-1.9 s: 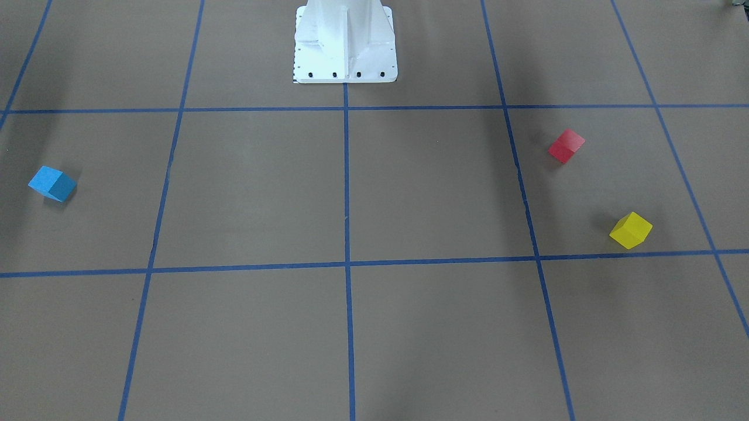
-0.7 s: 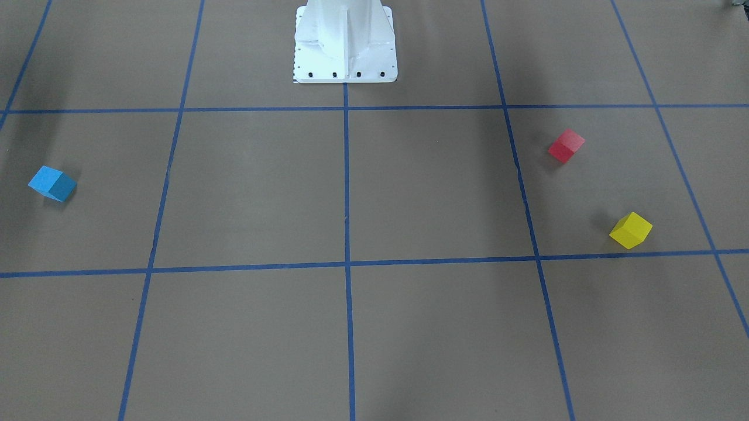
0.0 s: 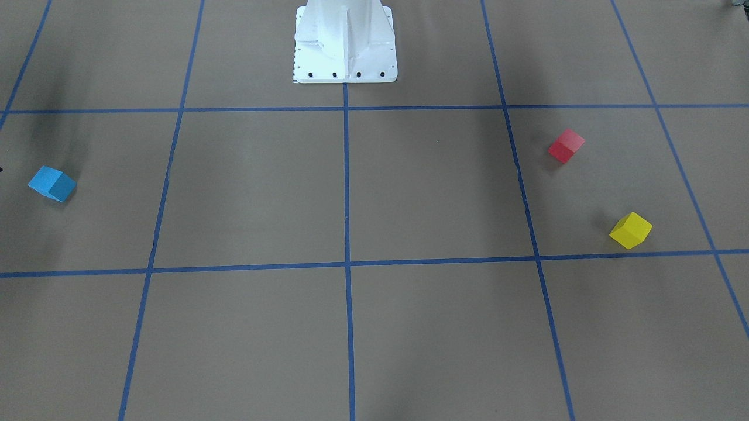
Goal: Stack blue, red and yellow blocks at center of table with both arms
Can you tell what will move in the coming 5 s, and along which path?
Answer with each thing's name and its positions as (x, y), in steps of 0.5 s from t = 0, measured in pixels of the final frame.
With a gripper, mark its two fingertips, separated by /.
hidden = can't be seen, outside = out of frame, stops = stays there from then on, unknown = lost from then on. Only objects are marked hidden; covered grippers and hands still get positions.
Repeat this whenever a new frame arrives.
blue block: (53, 184) (53, 184) (53, 184) (60, 185) (75, 187) (179, 196) (288, 204) (342, 199) (343, 197) stops
robot's left gripper: outside outside outside outside outside outside outside outside outside outside (702, 169)/(655, 146)
robot's right gripper: outside (37, 176)/outside (57, 176)/(18, 167) (57, 178)/(35, 173) (89, 182)/(66, 181) (185, 205)/(161, 207) (311, 204)/(286, 204) (355, 198)/(332, 198) (366, 192)/(336, 191) (290, 221)/(241, 218) (115, 241)/(53, 246)

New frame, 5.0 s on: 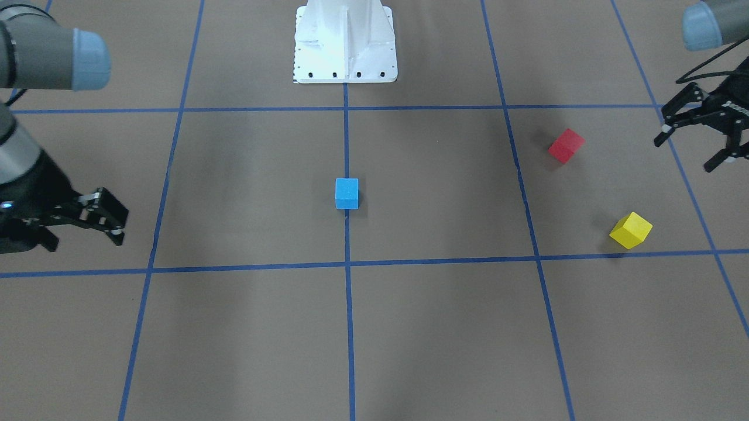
red block: (566, 146) (566, 146) (566, 146) (563, 145) (544, 144) (506, 149) (447, 153) (385, 159) (366, 171) (348, 182) (344, 181)
robot's left gripper: (704, 169)/(657, 146) (604, 162)/(568, 137) (591, 156)/(557, 135) (582, 150)/(550, 129) (565, 149)/(546, 136) (539, 150)/(519, 138) (459, 156)/(435, 147) (379, 164)/(354, 158) (353, 180)/(328, 176) (357, 187)/(332, 184) (356, 184)/(331, 182)
robot's right gripper: (118, 241)/(55, 246) outside outside outside outside outside outside stops

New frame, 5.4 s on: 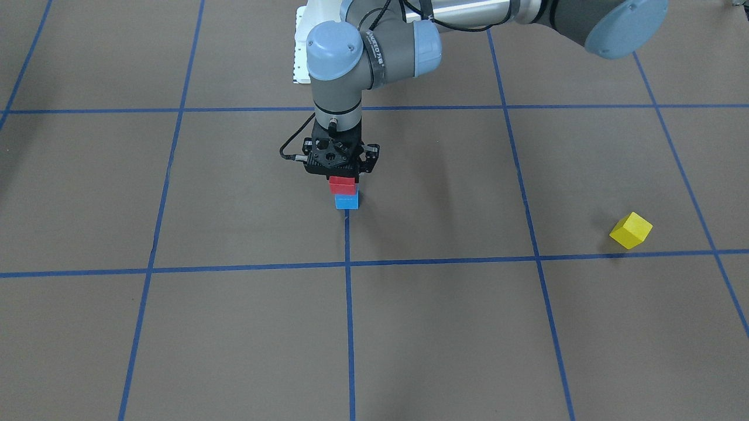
robot's left gripper: (354, 183)/(330, 180) (353, 184)/(329, 181) (357, 187)/(333, 184) (365, 192)/(329, 186) (400, 201)/(357, 188) (526, 230)/(485, 206) (645, 250)/(604, 221) (667, 243)/(627, 221) (665, 241)/(625, 221) (653, 240)/(615, 220) (632, 237)/(610, 225)

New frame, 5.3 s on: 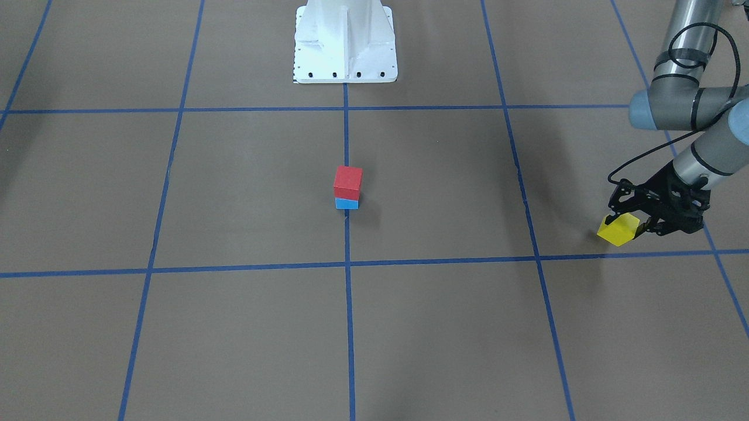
yellow block: (618, 228) (511, 194) (404, 161) (358, 159) (348, 164) (347, 168) stops
robot's left gripper: (619, 229)/(596, 217) (536, 195)/(508, 188) (414, 160)/(387, 158) (364, 164)/(337, 164) (361, 170)/(334, 168) (362, 175)/(332, 172) (368, 172)/(322, 167) (416, 174)/(368, 163) (572, 186)/(521, 166) (748, 174)/(693, 154) outside

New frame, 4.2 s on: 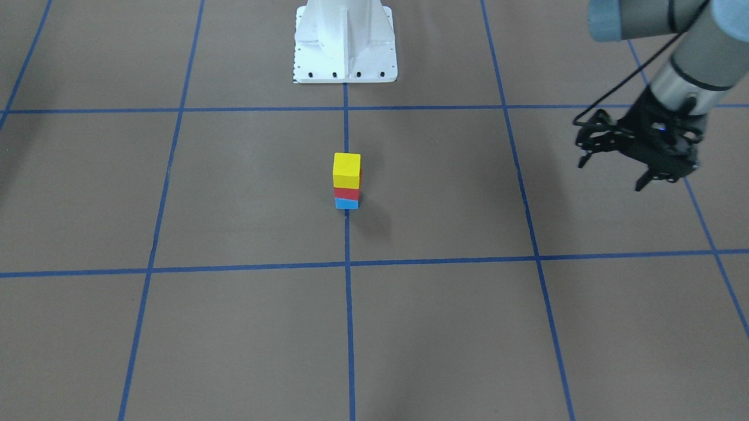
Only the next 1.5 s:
robot's left gripper: (631, 188)/(579, 167) outside/(732, 140) outside outside

